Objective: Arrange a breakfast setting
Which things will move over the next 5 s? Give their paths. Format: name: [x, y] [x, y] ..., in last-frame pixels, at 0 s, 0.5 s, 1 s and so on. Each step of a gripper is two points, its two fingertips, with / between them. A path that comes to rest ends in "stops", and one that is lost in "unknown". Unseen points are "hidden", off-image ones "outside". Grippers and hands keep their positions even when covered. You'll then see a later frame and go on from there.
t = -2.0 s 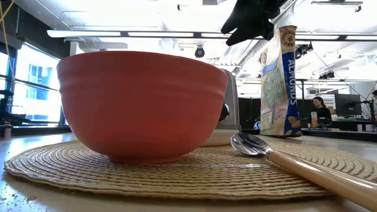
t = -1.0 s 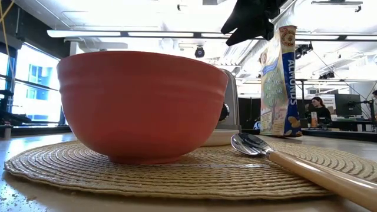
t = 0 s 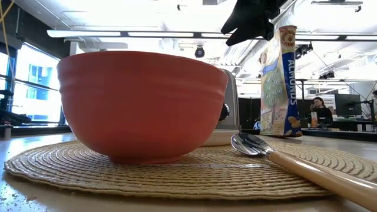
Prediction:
robot's right gripper: [222, 33]/[227, 44] [222, 33]/[227, 44] [222, 33]/[227, 44] [222, 33]/[227, 44] [222, 33]/[227, 44] [222, 33]/[227, 44] [222, 33]/[227, 44] [222, 33]/[227, 44] [222, 34]/[227, 44] [221, 22]/[231, 47] [214, 6]/[227, 43]

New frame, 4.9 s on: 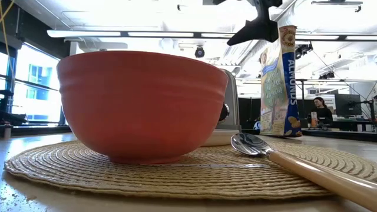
robot's right gripper: [214, 5]/[228, 43] [211, 10]/[225, 44] outside/[210, 3] outside outside outside outside outside outside outside outside

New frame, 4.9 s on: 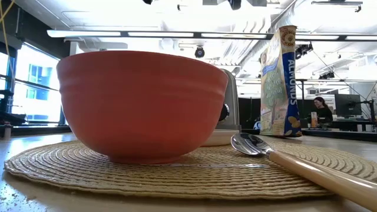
red apple: hidden hidden [228, 26] [230, 33] [230, 48] [226, 70] [220, 97] [217, 109] [217, 111] [217, 115] [218, 120]
robot's left gripper: outside outside outside outside [181, 14]/outside [179, 16]/outside [178, 15]/outside outside outside stops
robot's right gripper: outside outside [208, 5]/[216, 30] [221, 27]/[231, 47] [219, 44]/[232, 62] [214, 71]/[233, 86] [207, 93]/[228, 107] [202, 111]/[226, 124] [201, 111]/[224, 123] [200, 111]/[225, 124] [201, 112]/[229, 126]

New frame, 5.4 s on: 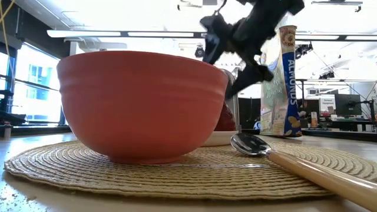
robot's left gripper: outside outside outside outside outside [88, 30]/outside [87, 41]/[45, 12] [88, 40]/[46, 17] stops
robot's right gripper: [200, 80]/[225, 100] [217, 13]/[230, 40] outside outside/[278, 1] outside/[282, 23] [301, 12]/[283, 42] [295, 24]/[282, 52] [292, 41]/[283, 66] [294, 55]/[284, 73] [295, 63]/[285, 79] [297, 72]/[287, 87]

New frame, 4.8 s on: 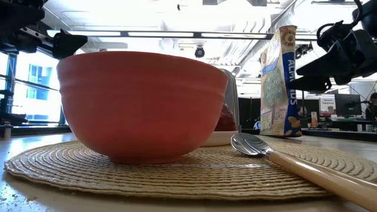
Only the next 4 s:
robot's left gripper: [88, 40]/[46, 17] [95, 45]/[64, 26] [103, 52]/[85, 37] [105, 56]/[92, 43] stops
robot's right gripper: [296, 71]/[287, 86] [297, 64]/[287, 80] [300, 41]/[289, 62] [294, 43]/[287, 63] stops

